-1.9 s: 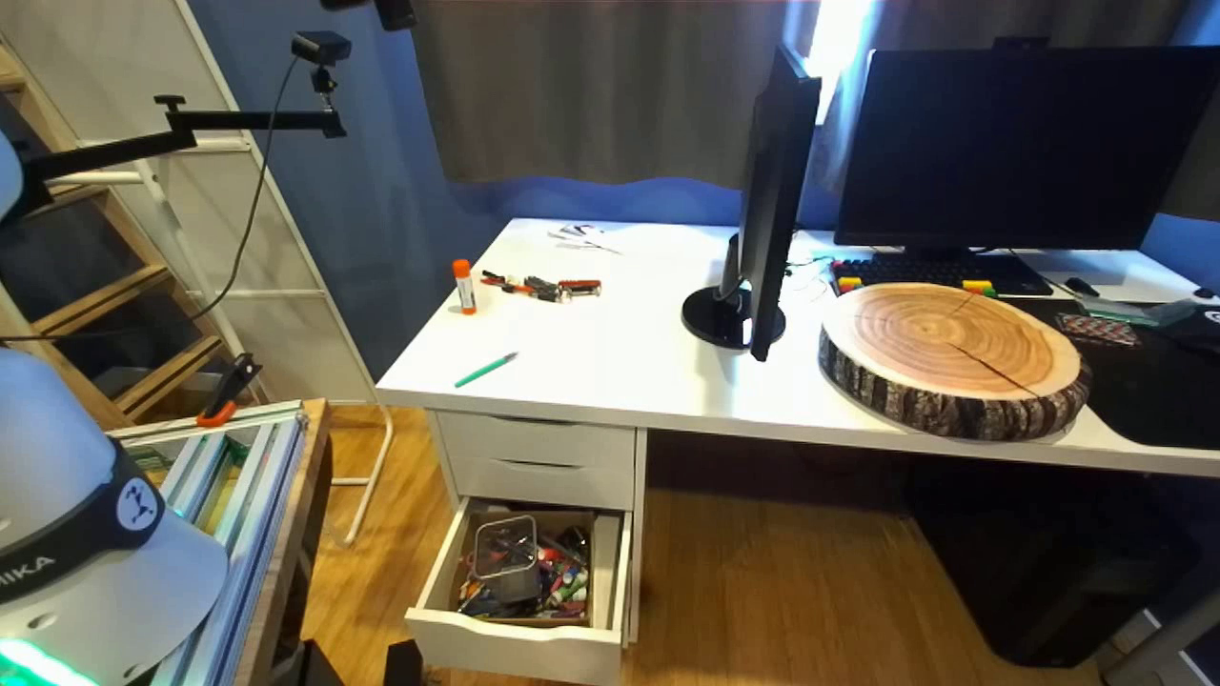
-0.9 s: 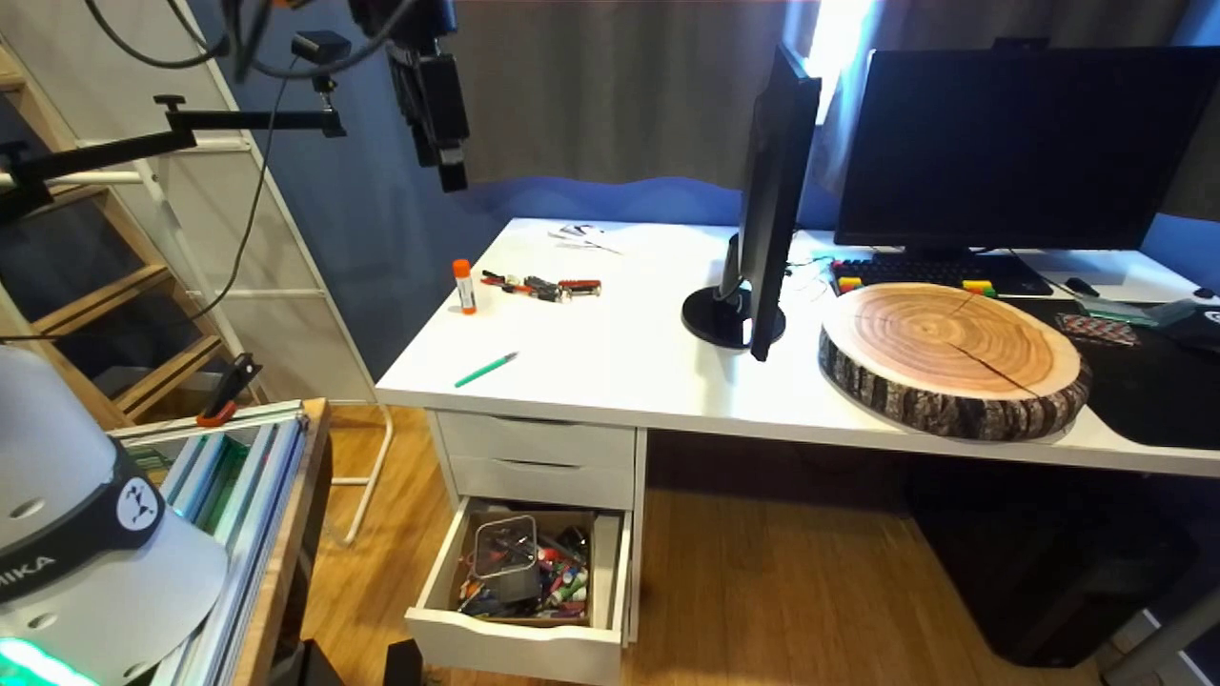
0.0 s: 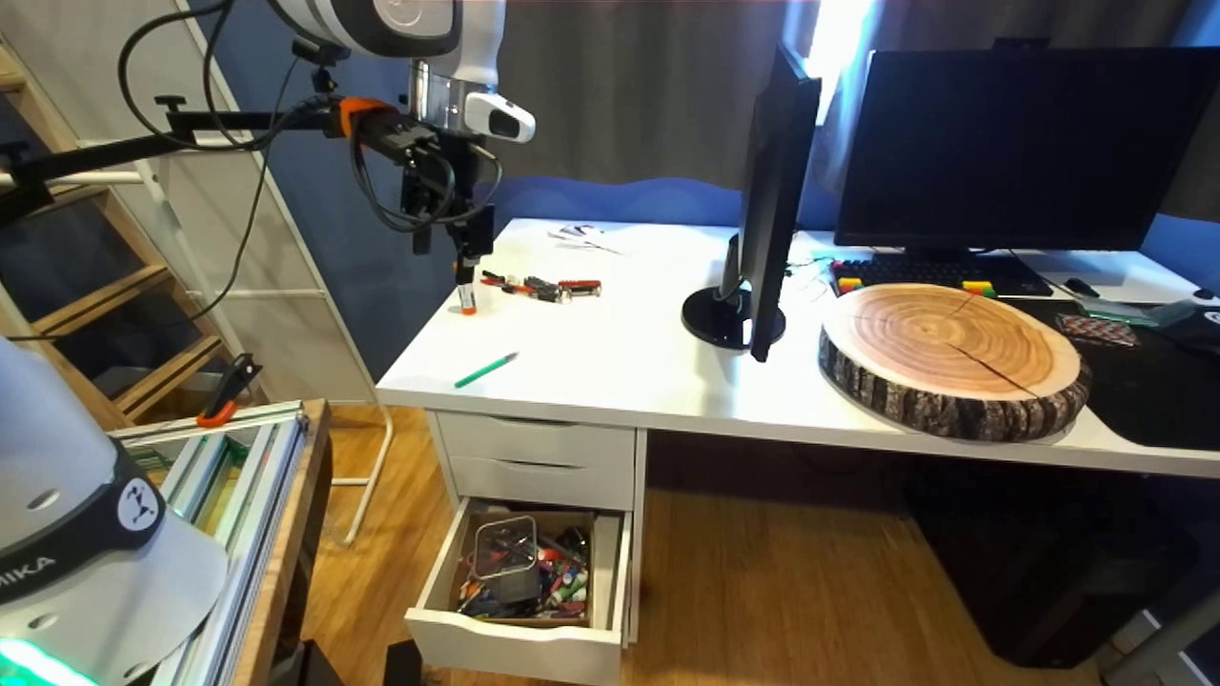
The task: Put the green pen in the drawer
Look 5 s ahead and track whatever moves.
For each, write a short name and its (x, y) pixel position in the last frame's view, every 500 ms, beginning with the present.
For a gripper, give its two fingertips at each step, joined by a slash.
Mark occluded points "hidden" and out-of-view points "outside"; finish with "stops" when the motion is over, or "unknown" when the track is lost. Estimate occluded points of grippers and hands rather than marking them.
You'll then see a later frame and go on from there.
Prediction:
gripper: (466, 281)/(426, 255) (464, 295)/(419, 269) (492, 314)/(445, 294) (521, 335)/(474, 319) (527, 343)/(481, 327) (539, 348)/(495, 331) (534, 358)/(511, 348) (516, 351)/(510, 349) (496, 336)/(489, 334) stops

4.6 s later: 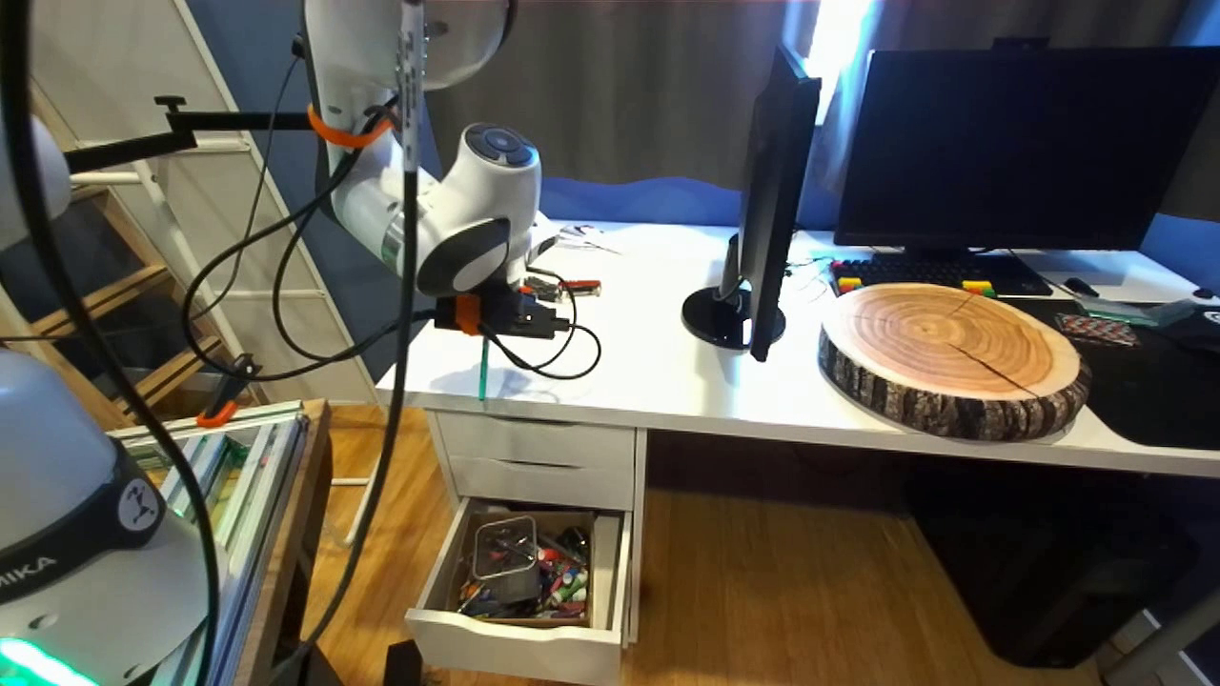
green pen: (484, 364) (484, 364) (478, 404) hidden hidden hidden hidden hidden hidden hidden hidden
gripper: (492, 331)/(484, 330) (490, 330)/(482, 330) (491, 362)/(482, 360) (485, 373)/(476, 372) (476, 385)/(468, 384) (488, 405)/(479, 404) (502, 420)/(493, 418) (521, 431)/(513, 429) (532, 441)/(524, 439) (532, 451)/(525, 448) (531, 452)/(523, 449)

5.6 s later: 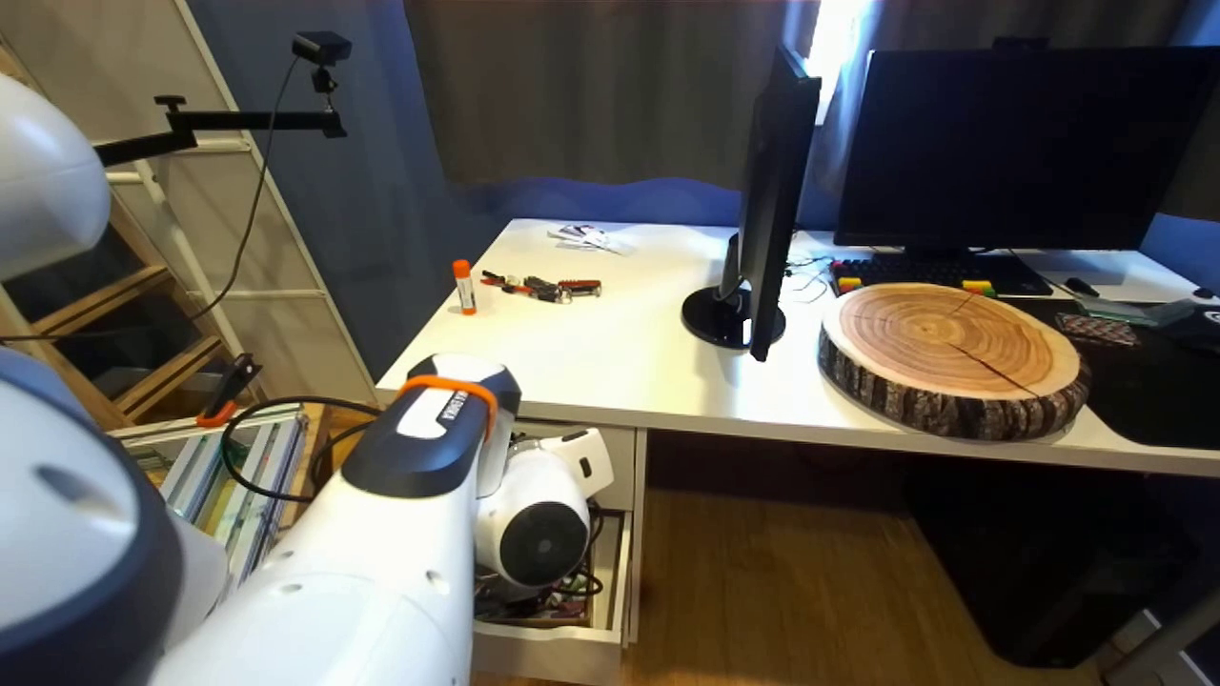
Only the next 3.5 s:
gripper: (530, 447)/(520, 443) (541, 453)/(503, 437) (559, 455)/(504, 432) (553, 445)/(496, 420) (550, 435)/(493, 408) (546, 438)/(489, 409) (535, 439)/(480, 405) (501, 440)/(448, 401)

